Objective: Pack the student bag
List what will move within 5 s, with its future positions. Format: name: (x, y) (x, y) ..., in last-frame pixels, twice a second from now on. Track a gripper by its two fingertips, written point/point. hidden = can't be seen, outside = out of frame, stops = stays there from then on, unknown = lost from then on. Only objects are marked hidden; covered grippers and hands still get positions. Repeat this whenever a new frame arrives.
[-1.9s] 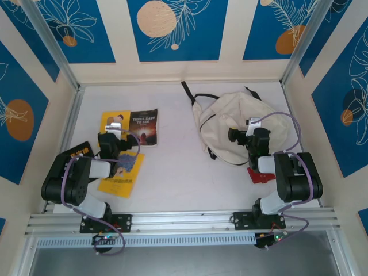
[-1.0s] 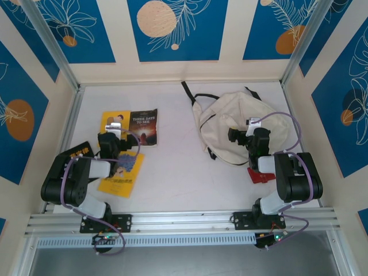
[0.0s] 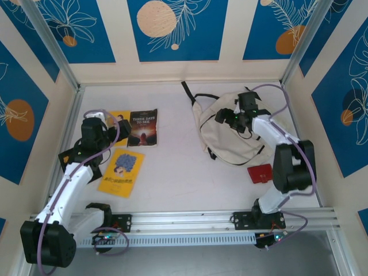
cream backpack: (241, 128) (241, 128) (212, 131) (201, 137) (200, 136) (194, 134) (187, 132) stops
yellow book with seated child illustration: (114, 129) (114, 129) (114, 129) (114, 129) (114, 129) (110, 129) (103, 128) stops
dark Three Days to See book: (143, 128) (143, 128) (143, 128) (143, 128) (143, 128) (138, 127) (132, 125) stops
robot's left gripper: (106, 130)/(125, 123) (110, 137)/(128, 130) (112, 138)/(130, 131) (128, 141)/(143, 135) (172, 144)/(181, 142) (166, 144)/(175, 143) (170, 137)/(178, 136) (198, 136)/(200, 135) (202, 136)/(202, 136) stops
robot's right gripper: (218, 119)/(232, 125) (204, 117)/(216, 123) (170, 132)/(181, 133) (181, 122)/(192, 125) (225, 136)/(235, 143) (215, 136)/(224, 142) (214, 134)/(222, 138) (208, 145)/(214, 148) (209, 147)/(212, 149) (211, 146)/(214, 147) (208, 146)/(208, 146)

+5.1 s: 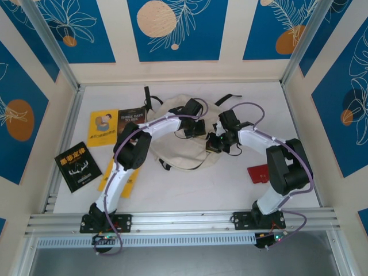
cream backpack: (189, 132) (191, 129) (192, 128) (193, 128) (193, 128) (193, 128) (193, 128) (192, 126) (196, 128) (200, 130) (202, 131)
robot's left gripper: (203, 136)/(204, 135) (206, 133)/(206, 133) (206, 132)/(210, 131) (186, 140)/(196, 138) (189, 172)/(200, 171) (196, 172)/(202, 171) (196, 170)/(196, 170) (182, 166)/(183, 166) (174, 158)/(174, 158) (202, 161)/(202, 161) (211, 160)/(211, 160)
robot's right gripper: (207, 149)/(207, 149) (200, 159)/(200, 160) (200, 156)/(206, 159) (216, 146)/(224, 153) (213, 145)/(221, 153) (207, 147)/(215, 155) (205, 151)/(212, 158) (207, 148)/(214, 155) (213, 145)/(221, 153) (222, 141)/(231, 151) (221, 151)/(228, 164)

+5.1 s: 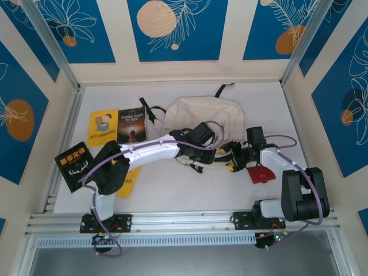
cream backpack: (202, 131) (202, 131) (202, 131) (202, 131) (203, 131) (205, 131) (210, 132) (213, 132) stops
robot's left gripper: (211, 160)/(211, 160) (205, 165)/(205, 165) (206, 162)/(206, 162) (204, 160)/(204, 160) (176, 155)/(176, 155) (185, 152)/(185, 152) (206, 157)/(207, 157) (215, 160)/(215, 160) (215, 157)/(215, 157) (215, 155)/(215, 155) (200, 156)/(200, 156)
robot's right gripper: (220, 151)/(227, 164) (219, 146)/(223, 157) (220, 152)/(224, 164) (222, 151)/(224, 155) (228, 153)/(229, 155) (227, 146)/(235, 156) (231, 147)/(241, 158) (228, 145)/(237, 164) (224, 147)/(229, 167) (225, 151)/(227, 161) (231, 161)/(233, 165)

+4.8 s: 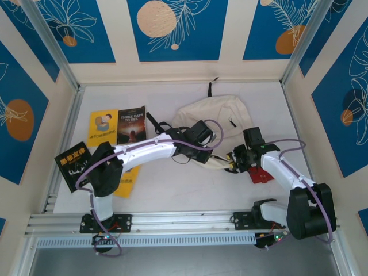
cream backpack: (213, 132) (215, 132) (214, 132) (207, 131) (205, 130) stops
yellow book with blue illustration: (121, 172) (121, 172) (121, 172) (121, 172) (121, 172) (121, 172) (121, 172) (129, 172) (139, 172) (147, 172) (148, 172)
robot's left gripper: (206, 157)/(206, 157) (194, 152)/(194, 152) (191, 152)/(191, 152) (173, 141)/(175, 142) (148, 141)/(162, 140) (142, 148)/(155, 144) (115, 164)/(133, 154) (118, 174)/(135, 164) (141, 173)/(156, 164) (126, 170)/(143, 161) (129, 176)/(139, 172)
robot's right gripper: (229, 158)/(231, 163) (232, 163)/(234, 167) (231, 161)/(235, 168) (219, 144)/(231, 153) (190, 151)/(203, 151) (188, 155)/(195, 154) (186, 146)/(197, 146) (183, 139)/(197, 140) (181, 143)/(193, 145) (162, 168)/(173, 166) (160, 168)/(168, 166)

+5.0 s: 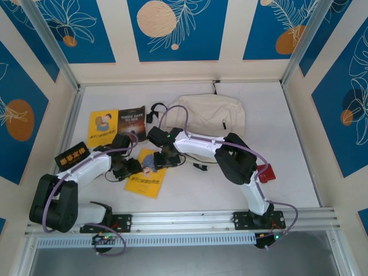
yellow book with blue illustration: (148, 172) (152, 171) (152, 171) (154, 169) (156, 166) (154, 151) (151, 133) (147, 115) (145, 109) (142, 106) (149, 113)
robot's left gripper: (129, 176)/(139, 172) (135, 180)/(143, 175) (136, 180)/(144, 175) (138, 180)/(147, 175) (145, 174)/(151, 169) (149, 168)/(152, 165) (142, 156)/(144, 155) (143, 122)/(144, 121) (142, 109)/(143, 107) (140, 111)/(140, 109) (140, 121)/(142, 114)
robot's right gripper: (160, 168)/(168, 166) (160, 159)/(169, 158) (164, 165)/(171, 164) (163, 166)/(168, 165) (166, 164)/(171, 163) (165, 163)/(171, 163) (156, 156)/(171, 156) (169, 130)/(182, 140) (163, 111)/(168, 127) (155, 113)/(156, 122) (158, 121)/(158, 121)

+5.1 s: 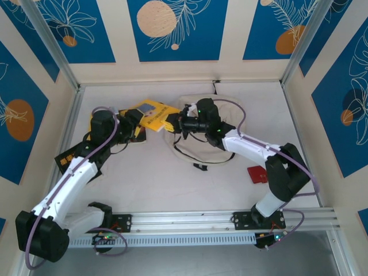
yellow book with blue illustration: (151, 115) (198, 112) (253, 120) (257, 133) (257, 133) (258, 133) (260, 135) (247, 133) (231, 130) (221, 120) (215, 115)
robot's left gripper: (140, 126)/(144, 115) (150, 129)/(164, 122) (195, 139)/(210, 147) (209, 152)/(219, 161) (209, 154)/(213, 157) (211, 149)/(213, 150) (212, 137)/(212, 137) (218, 106)/(218, 106) (223, 104)/(223, 104) stops
robot's right gripper: (163, 121)/(163, 122) (204, 120)/(205, 121) (252, 131)/(253, 132) (256, 141)/(257, 142) (255, 142)/(256, 143) (257, 142)/(258, 144) (259, 145)/(260, 146) (249, 142)/(250, 144) (232, 139)/(233, 140) (222, 125)/(223, 126) (215, 121)/(215, 122)

